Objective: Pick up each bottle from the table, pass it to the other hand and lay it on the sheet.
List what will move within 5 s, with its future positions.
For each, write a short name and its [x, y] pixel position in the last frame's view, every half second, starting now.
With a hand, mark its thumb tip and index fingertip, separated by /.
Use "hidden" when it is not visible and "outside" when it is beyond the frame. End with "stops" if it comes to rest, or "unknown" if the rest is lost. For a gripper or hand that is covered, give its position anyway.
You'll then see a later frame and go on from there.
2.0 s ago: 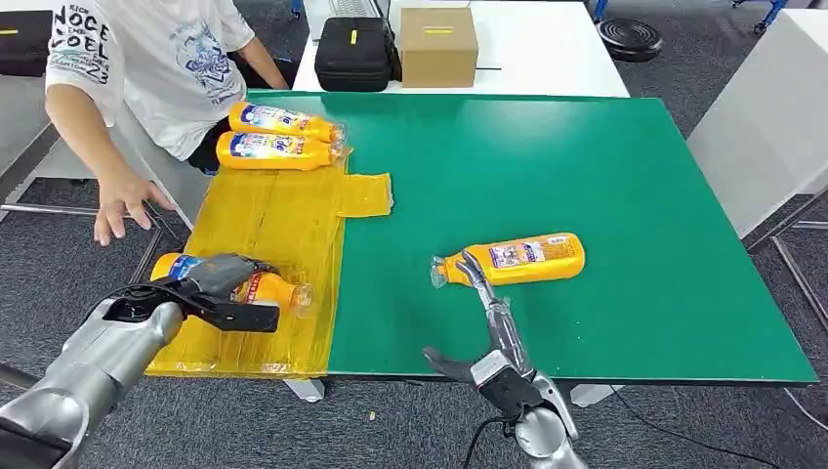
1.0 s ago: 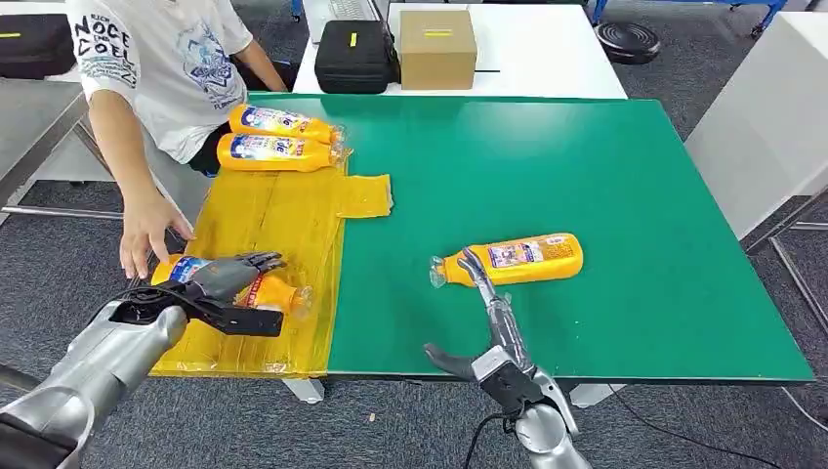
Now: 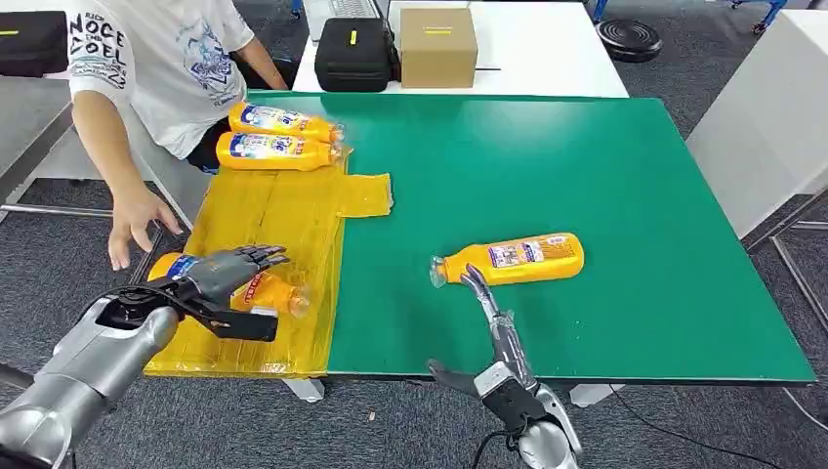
orange detergent bottle: [225, 286] [226, 288] [233, 279] [241, 271] [259, 214] [265, 174] stops
left robot hand: [269, 312]/[290, 258] [265, 311]/[294, 255] [290, 305]/[309, 238] [316, 299]/[323, 220] [333, 306]/[320, 218] [330, 295]/[305, 214] [333, 292]/[308, 212] [335, 293]/[310, 214] stops
right robot hand: [428, 363]/[462, 276] [432, 363]/[466, 276] [441, 352]/[474, 267] [450, 341]/[481, 258] [475, 306]/[497, 224] [559, 264]/[561, 193] [572, 273]/[567, 206] [549, 281]/[536, 216] [505, 286]/[484, 223] [483, 286]/[455, 224] [501, 281]/[475, 218]
human hand on the left: [180, 232]/[150, 251] [195, 247]/[162, 269] [201, 242]/[176, 264] [206, 236]/[190, 259] [216, 190]/[212, 209] [222, 152]/[222, 175] [221, 129]/[218, 148] [237, 101]/[236, 115] [248, 100]/[250, 113] outside outside

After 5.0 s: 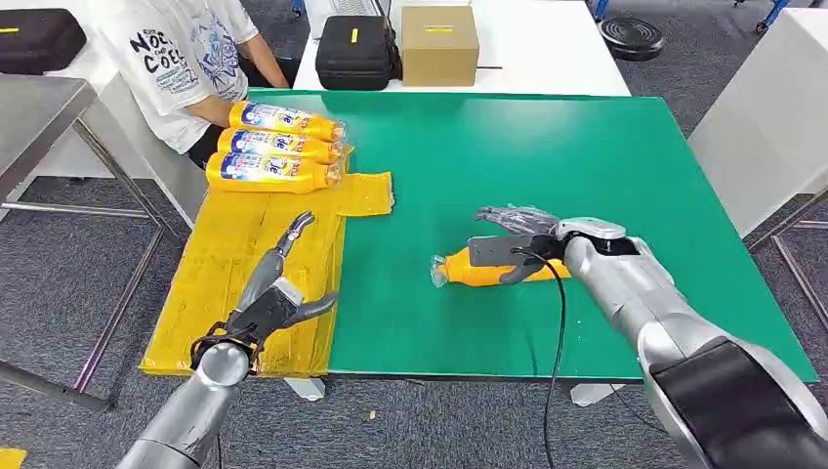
orange detergent bottle: [512, 260] [512, 260] [512, 263] [512, 268] [512, 273] [513, 272] [514, 271] [511, 272] [509, 273] [507, 273] [494, 269]
left robot hand: [336, 295]/[314, 218] [336, 296]/[314, 218] [337, 298]/[315, 220] [337, 300]/[315, 222] [338, 302]/[316, 224] [336, 306]/[314, 229] [335, 310]/[313, 233] [335, 310]/[314, 233] [335, 310]/[314, 233] [335, 310]/[314, 234] [331, 308]/[307, 238]
right robot hand: [501, 281]/[475, 218] [504, 288]/[480, 227] [508, 293]/[486, 234] [513, 298]/[493, 239] [519, 303]/[501, 244] [533, 301]/[516, 242] [547, 298]/[532, 240] [547, 301]/[536, 246] [546, 304]/[540, 252] [545, 306]/[541, 253] [531, 302]/[527, 250]

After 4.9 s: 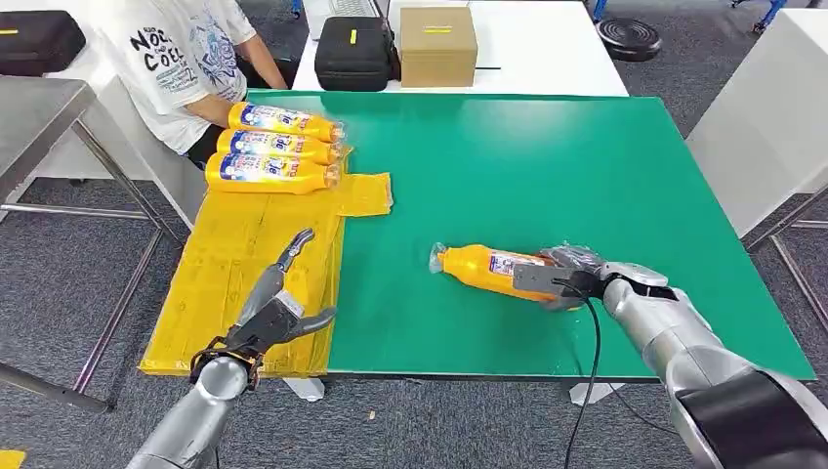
orange detergent bottle: [506, 273] [446, 254] [439, 243] [420, 241] [379, 246] [347, 259] [337, 266] [343, 269] [348, 273] [344, 275] [337, 276]
left robot hand: [335, 311]/[313, 234] [314, 295]/[285, 254] [308, 282]/[287, 245] [315, 283]/[310, 243] [326, 288]/[339, 237] [331, 294]/[344, 226] [342, 301]/[352, 223] [356, 309]/[362, 226] [370, 317]/[371, 229] [367, 316]/[371, 237] [360, 313]/[369, 246]
right robot hand: [543, 306]/[540, 253] [484, 288]/[479, 237] [471, 285]/[475, 230] [441, 291]/[458, 233] [390, 305]/[418, 246] [361, 321]/[387, 258] [351, 330]/[376, 266] [353, 333]/[378, 270] stops

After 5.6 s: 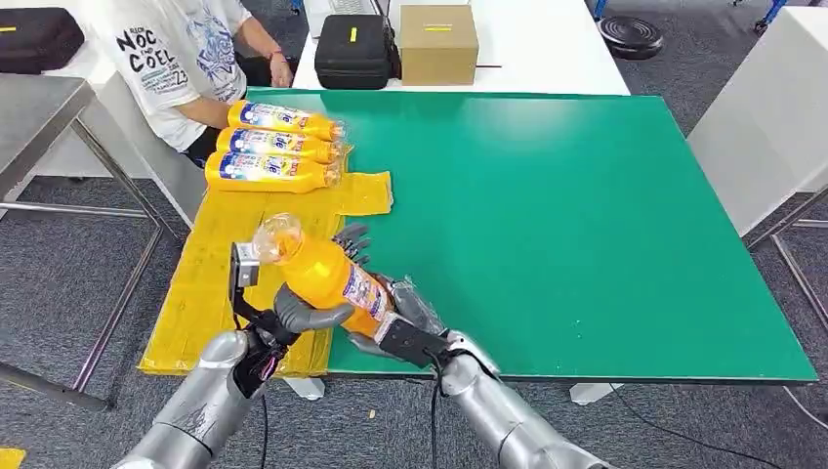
orange detergent bottle: [329, 279] [324, 278] [319, 277] [315, 276] [315, 280] [318, 284] [320, 284] [311, 276] [289, 259] [268, 242] [250, 272]
left robot hand: [352, 308]/[367, 257] [348, 306]/[362, 259] [344, 304]/[357, 262] [342, 304]/[354, 263] [343, 308]/[352, 265] [345, 312]/[354, 267] [345, 312]/[356, 266] [333, 305]/[345, 257] [304, 290]/[320, 237] [276, 275]/[294, 216] [259, 298]/[279, 254]
right robot hand: [351, 336]/[373, 275] [347, 334]/[367, 272] [344, 333]/[362, 269] [341, 333]/[355, 263] [340, 335]/[347, 250] [350, 325]/[354, 251] [376, 307]/[377, 249] [408, 298]/[409, 242] [432, 304]/[436, 245] [455, 310]/[463, 247] [463, 312]/[471, 247]
human hand on the left: outside outside outside [226, 30]/[232, 29] [180, 5]/[160, 9] outside [254, 70]/[268, 75] outside outside [213, 19]/[199, 26] [248, 21]/[257, 26]
human hand on the right: [273, 83]/[282, 88] [251, 60]/[251, 62] [228, 37]/[220, 36] [268, 83]/[278, 88] outside outside outside outside outside outside outside

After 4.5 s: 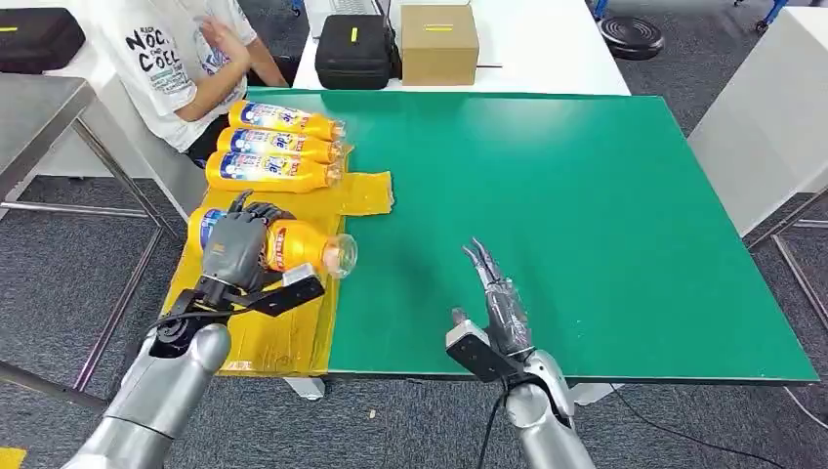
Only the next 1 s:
orange detergent bottle: [268, 242] [250, 272] [246, 277]
left robot hand: [276, 275]/[294, 216] [259, 298]/[279, 254] [255, 299]/[273, 257]
human hand on the left: [213, 19]/[199, 26] [248, 21]/[257, 26] outside

